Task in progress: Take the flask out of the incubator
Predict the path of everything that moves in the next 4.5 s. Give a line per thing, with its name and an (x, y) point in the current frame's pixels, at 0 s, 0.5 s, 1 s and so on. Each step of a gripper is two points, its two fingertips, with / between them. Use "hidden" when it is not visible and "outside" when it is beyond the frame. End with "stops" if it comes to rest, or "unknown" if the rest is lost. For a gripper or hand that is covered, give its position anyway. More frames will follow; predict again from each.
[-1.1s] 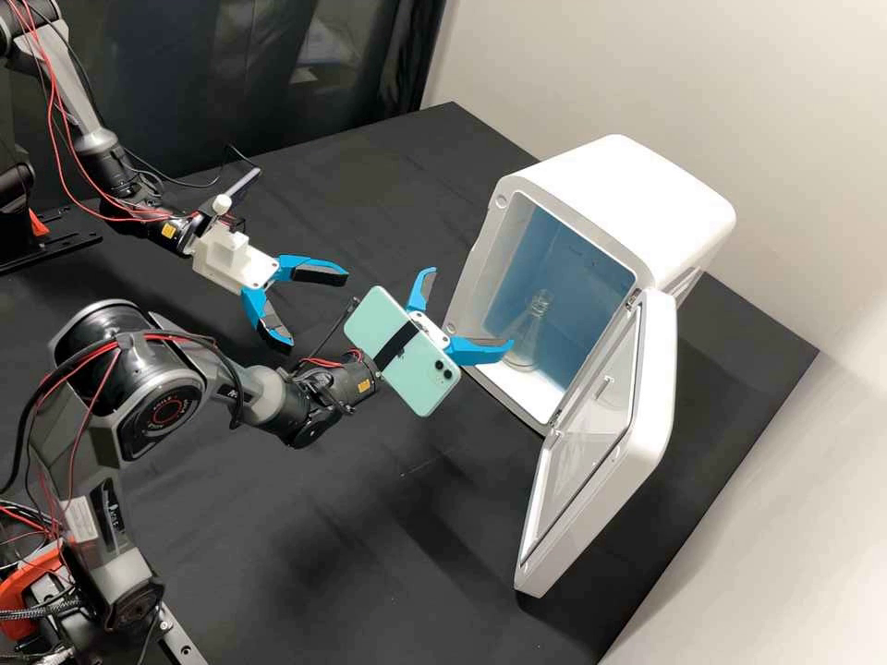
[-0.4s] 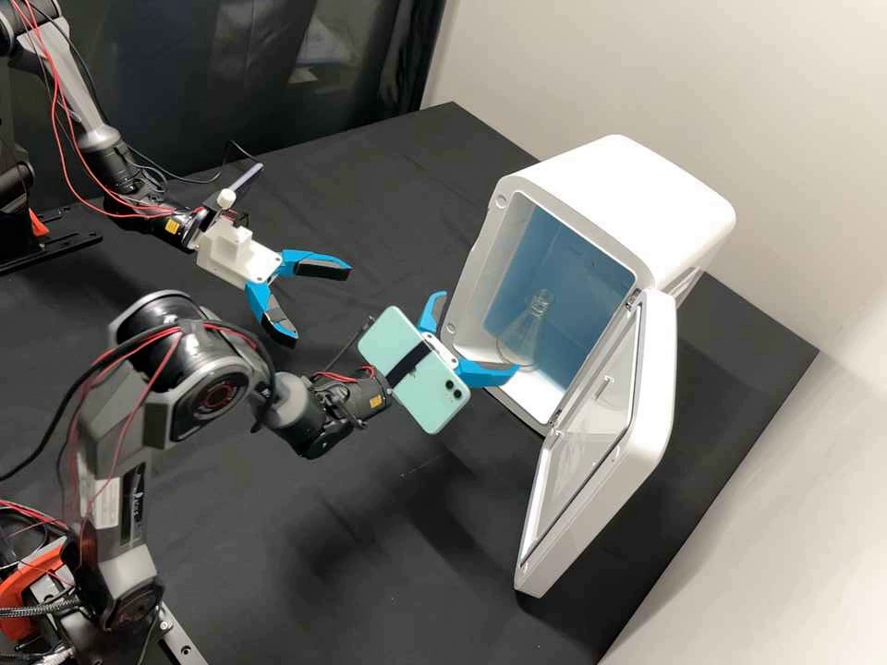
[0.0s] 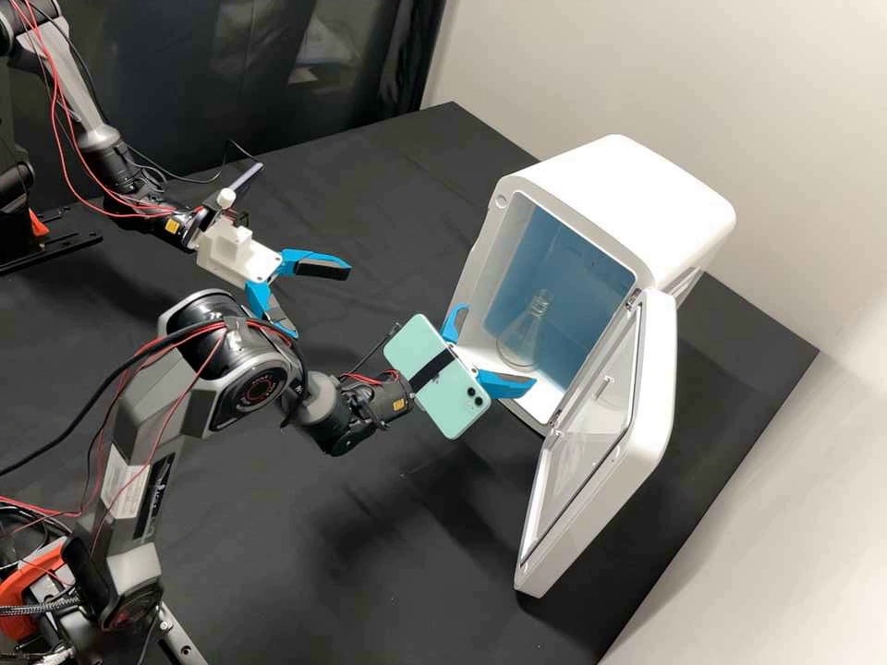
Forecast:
right gripper: (467, 308)/(536, 381) (480, 296)/(548, 366) (493, 291)/(559, 357) (506, 287)/(570, 351) (511, 290)/(569, 349) (517, 292)/(569, 348) (522, 297)/(567, 346) (529, 304)/(565, 340) (535, 311)/(563, 335) (539, 314)/(561, 332)

